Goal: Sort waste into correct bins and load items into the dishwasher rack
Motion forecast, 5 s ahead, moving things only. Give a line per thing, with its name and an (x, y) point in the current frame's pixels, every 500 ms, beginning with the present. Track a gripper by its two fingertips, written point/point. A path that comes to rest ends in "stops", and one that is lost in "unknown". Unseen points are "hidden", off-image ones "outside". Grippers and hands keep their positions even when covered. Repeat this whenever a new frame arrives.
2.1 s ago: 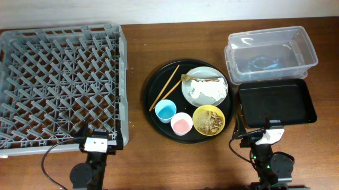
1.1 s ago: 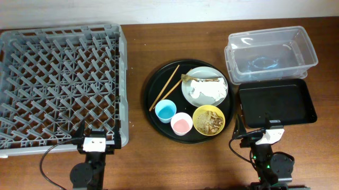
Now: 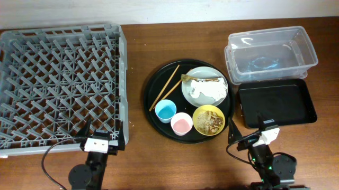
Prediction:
gold wrapper: (200, 79) (200, 79) (200, 79) (200, 79) (199, 80) hidden hidden hidden (262, 58) stops
small crumpled white napkin: (206, 90) (206, 90) (206, 90) (206, 90) (206, 91) (208, 84) (221, 71) (256, 55) (248, 64) hidden (248, 64)
large crumpled white napkin: (211, 89) (211, 89) (211, 89) (211, 89) (212, 90) (210, 89) (204, 83) (195, 70) stops
robot's left gripper: (91, 118)/(121, 122) (77, 97)/(112, 103) (87, 73)/(117, 77) (97, 77)/(123, 79) stops
robot's right gripper: (230, 118)/(256, 112) (236, 104)/(265, 94) (202, 64)/(226, 54) (192, 83)/(211, 71) (195, 92)/(209, 82) (202, 86)/(202, 86) (240, 30)/(240, 30) (250, 37)/(271, 38) (215, 37)/(241, 35) (192, 79)/(210, 76) (198, 81)/(203, 80)

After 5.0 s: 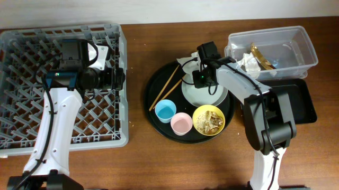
large crumpled white napkin: (194, 69) (197, 61) hidden (258, 59) stops
yellow bowl: (209, 120) (209, 120) (209, 120) (209, 120) (209, 120) (209, 120) (209, 120) (209, 120) (210, 119) (213, 118) (216, 114)
rice and food scraps: (210, 122) (210, 122) (210, 122) (210, 122) (210, 122) (210, 122) (210, 122) (210, 122) (211, 121) (214, 119) (217, 116)
pink cup: (182, 124) (182, 124) (182, 124) (182, 124) (182, 124) (182, 124) (182, 124) (182, 124) (183, 125) (187, 126) (190, 128)
blue cup: (166, 111) (166, 111) (166, 111) (166, 111) (166, 111) (166, 111) (166, 111) (166, 111) (167, 112) (169, 116) (172, 118)
wooden chopstick: (164, 88) (164, 88) (164, 88) (164, 88) (164, 88) (164, 88) (164, 88) (164, 88) (163, 89) (162, 93) (162, 95)
robot's right gripper: (198, 81)/(203, 80) (206, 53)/(206, 53) (268, 40)/(268, 40) (248, 40)/(273, 51) (219, 87)/(245, 92) (210, 106)/(227, 108) (192, 110)/(206, 113) (192, 113)/(206, 118) (193, 112)/(206, 117) (199, 114)/(202, 115) (201, 113)/(201, 113)

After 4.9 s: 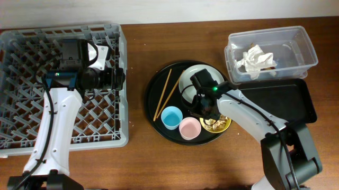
yellow bowl: (215, 118) (220, 99) (255, 83) (261, 84) (266, 83) (272, 80) (279, 76) (281, 75) (280, 77) (289, 82) (294, 83)
rice and food scraps: (216, 119) (221, 101) (258, 88) (266, 95) (271, 101) (272, 104) (274, 105) stops
robot's right gripper: (200, 113)/(200, 113) (206, 95)/(206, 95) (246, 81)/(246, 81) (268, 84)/(268, 84) (268, 83)/(268, 83) (268, 82)/(268, 82) (285, 77)/(285, 77) (286, 77)/(286, 77) (286, 77)/(286, 77) (304, 81)/(303, 81) (301, 82)/(301, 82)

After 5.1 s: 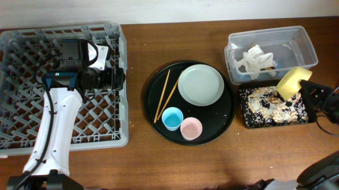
yellow bowl: (293, 83) (272, 90) (240, 103) (216, 115) (217, 118) (214, 118) stops
pink cup: (191, 129) (191, 129) (191, 129) (191, 129) (191, 129) (191, 129) (191, 129) (191, 129) (191, 128) (196, 113) (169, 79)
robot's left gripper: (98, 75)/(124, 77) (98, 75)/(124, 77) (98, 75)/(124, 77) (98, 75)/(124, 77) (98, 75)/(124, 77) (98, 75)/(124, 77) (98, 75)/(124, 77) (97, 74)/(123, 77) (97, 74)/(123, 76) (111, 75)/(134, 73) (138, 60)/(142, 60)
robot's right gripper: (301, 82)/(301, 82) (266, 78)/(266, 78) (227, 103)/(228, 103) (203, 115)/(203, 115) (205, 121)/(209, 121) (200, 94)/(211, 93) (196, 117)/(205, 116) (198, 124)/(202, 124) (201, 126)/(201, 126) (208, 115)/(208, 115) (182, 74)/(182, 74)

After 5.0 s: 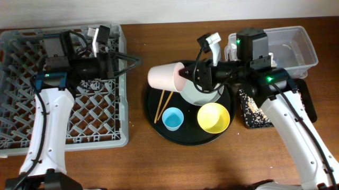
pink cup: (167, 77) (153, 63) (145, 65) (139, 68) (133, 63) (115, 71) (107, 91) (102, 105) (106, 110) (109, 116) (109, 116)
robot's left gripper: (138, 61)/(140, 60) (148, 66)/(146, 65) (148, 66)/(146, 66) (148, 66)/(147, 66) (138, 60)/(137, 60) (112, 69)/(122, 64) (92, 103)/(110, 100) (89, 105)/(107, 100) (97, 109)/(113, 105) (92, 107)/(117, 101) (110, 83)/(135, 80)
robot's right gripper: (181, 73)/(181, 73) (167, 56)/(168, 56) (156, 61)/(156, 61) (153, 65)/(153, 64) (165, 59)/(168, 53) (188, 68)/(198, 69) (188, 73)/(203, 74) (189, 73)/(204, 74) (189, 74)/(205, 74) (190, 75)/(206, 76) (207, 92)/(229, 93)

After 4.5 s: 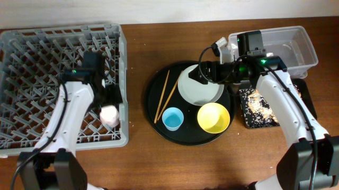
blue cup: (173, 119) (173, 119) (173, 119) (172, 119) (172, 96) (166, 62) (147, 62) (139, 63) (139, 64) (131, 65) (111, 79)
robot's left gripper: (92, 107)/(117, 101) (110, 83)/(135, 80) (99, 82)/(125, 75) (99, 82)/(125, 76) (110, 81)/(134, 75) (142, 62)/(143, 62) (143, 60)/(141, 63) (145, 61)/(144, 64) (145, 62)/(145, 64) (131, 64)/(141, 65) (95, 79)/(113, 77)
robot's right gripper: (190, 75)/(206, 76) (207, 92)/(229, 93) (177, 110)/(189, 109) (178, 113)/(182, 112) (179, 104)/(179, 104) (174, 58)/(174, 58) (156, 63)/(156, 63) (150, 62)/(150, 61) (147, 64)/(154, 62) (163, 77)/(183, 77) (167, 86)/(189, 84)

